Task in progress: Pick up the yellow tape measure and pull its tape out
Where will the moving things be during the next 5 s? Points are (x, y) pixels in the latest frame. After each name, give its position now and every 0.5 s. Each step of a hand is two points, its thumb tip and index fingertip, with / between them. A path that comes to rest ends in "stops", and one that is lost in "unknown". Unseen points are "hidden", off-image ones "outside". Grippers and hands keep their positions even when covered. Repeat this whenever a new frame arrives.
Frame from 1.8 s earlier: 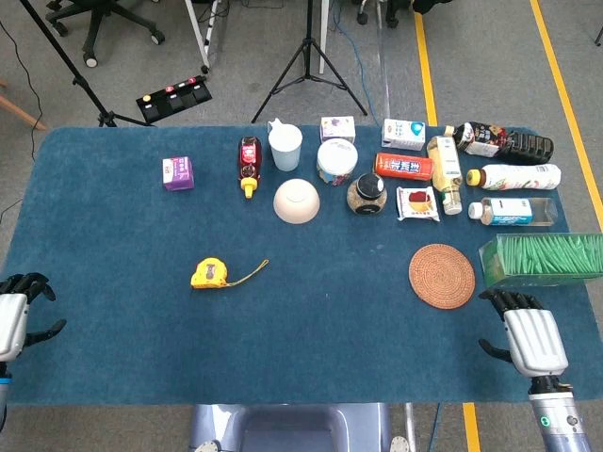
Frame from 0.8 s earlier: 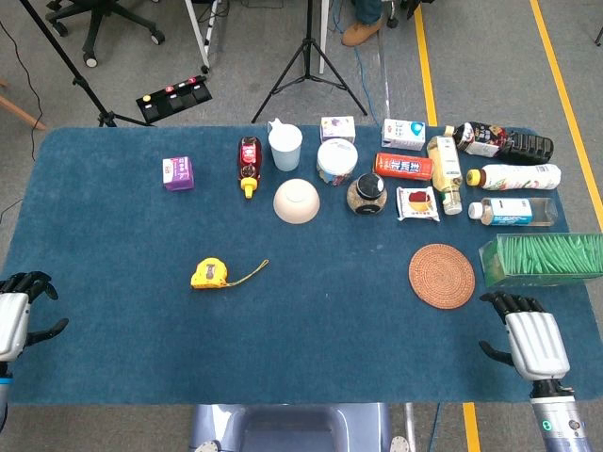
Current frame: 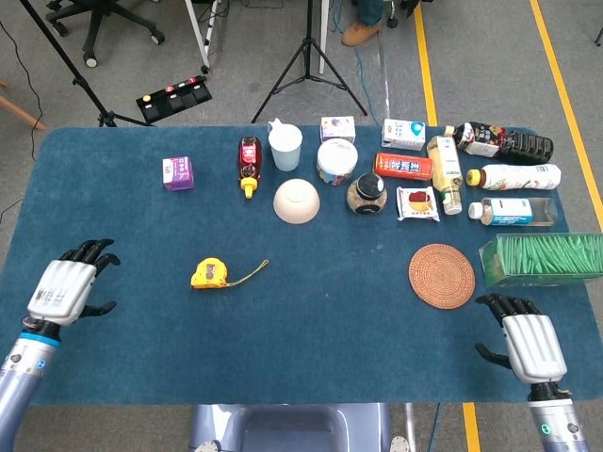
yellow tape measure: (209, 274) (209, 274) (209, 274) (208, 275) (208, 275) (213, 272) (220, 271) (198, 265) (201, 267) (212, 270) (217, 271)
left robot hand: (115, 303)/(119, 263) (163, 289)/(173, 250) (189, 292)/(201, 255) (198, 294)/(210, 258) (198, 294)/(209, 258) (201, 290)/(212, 255) (208, 288)/(220, 253) (186, 283)/(199, 247) (194, 285)/(208, 251) (203, 292)/(221, 247) (204, 294)/(222, 248)
right robot hand: (476, 345)/(476, 300) (477, 347)/(476, 302) (481, 346)/(481, 302) (482, 346)/(483, 302) (484, 347)/(484, 302) (486, 348)/(487, 303) (489, 349)/(490, 304) (490, 349)/(492, 304) (492, 350)/(494, 305) (495, 351)/(497, 306) (496, 353)/(499, 308)

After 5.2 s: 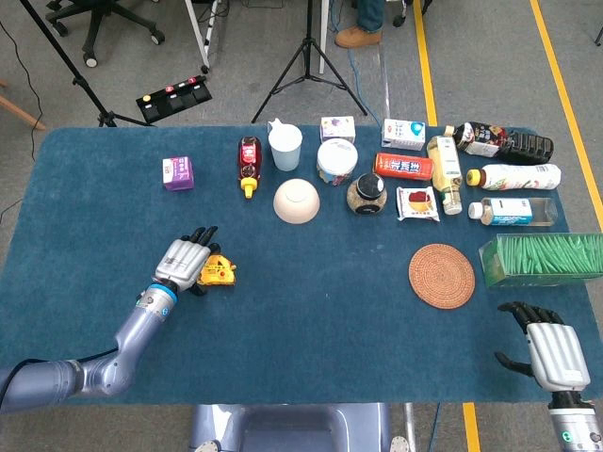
yellow tape measure: (217, 271) (219, 271) (223, 270) (215, 260) (238, 263) (270, 267) (294, 267) (309, 266) (322, 265) (332, 263) (337, 264)
left robot hand: (204, 293)/(220, 251) (217, 289)/(229, 254) (222, 287)/(232, 256) (215, 277)/(227, 246) (236, 280)/(253, 250) (267, 284)/(287, 252) (290, 284)/(309, 251) (305, 284)/(321, 250) (319, 283)/(334, 249) (329, 280)/(341, 247) (334, 282)/(347, 248)
right robot hand: (496, 353)/(498, 308) (499, 354)/(503, 309) (499, 354)/(503, 309) (482, 347)/(485, 300) (434, 336)/(442, 280) (397, 320)/(411, 260) (382, 304)/(405, 237) (372, 293)/(398, 231) (365, 281)/(384, 225) (354, 283)/(373, 228) (349, 282)/(367, 228)

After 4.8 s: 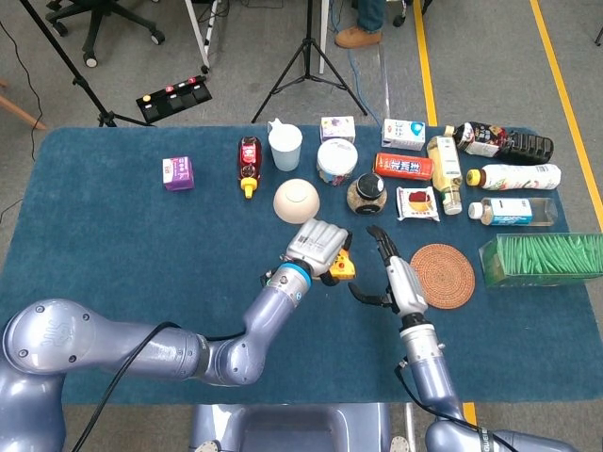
yellow tape measure: (338, 264) (336, 265) (333, 267) (329, 267) (326, 265) (324, 265) (323, 265) (318, 265) (293, 258) (262, 251) (229, 248)
left robot hand: (335, 282)/(348, 248) (333, 284)/(345, 249) (330, 286)/(342, 251) (326, 286)/(339, 251) (323, 284)/(335, 249) (321, 283)/(334, 249) (320, 284)/(332, 250) (315, 284)/(328, 250) (291, 277)/(304, 243) (259, 270)/(273, 235) (225, 266)/(239, 233)
right robot hand: (350, 283)/(367, 228) (348, 281)/(367, 227) (348, 276)/(368, 226) (351, 272)/(370, 225) (363, 266)/(372, 224) (368, 263)/(360, 244) (370, 263)/(360, 260) (375, 262)/(365, 262) (392, 258)/(382, 257) (409, 253)/(399, 252) (421, 247)/(410, 250)

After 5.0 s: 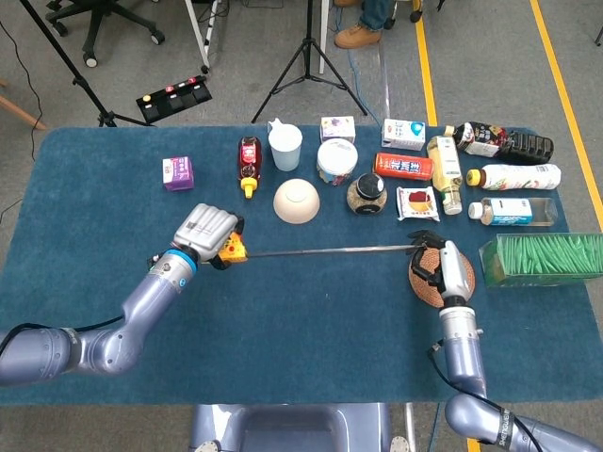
yellow tape measure: (229, 248) (202, 245) (216, 245) (243, 247) (271, 250) (265, 248) (245, 255) (241, 270) (244, 276) stops
left robot hand: (225, 266)/(239, 233) (199, 263)/(211, 229) (214, 263)/(226, 230) (240, 265)/(252, 232) (269, 268)/(281, 234) (262, 266)/(274, 232) (242, 271)/(255, 239) (224, 281)/(243, 234) (214, 277)/(231, 222) (155, 274)/(156, 232) (86, 288)/(74, 258)
right robot hand: (421, 247)/(410, 250) (438, 243)/(426, 245) (425, 242)/(413, 248) (401, 245)/(389, 252) (372, 253)/(371, 234) (376, 260)/(383, 214) (387, 262)/(392, 215) (393, 262)/(396, 216) (399, 261)/(402, 214) (423, 266)/(420, 228) (460, 283)/(454, 254)

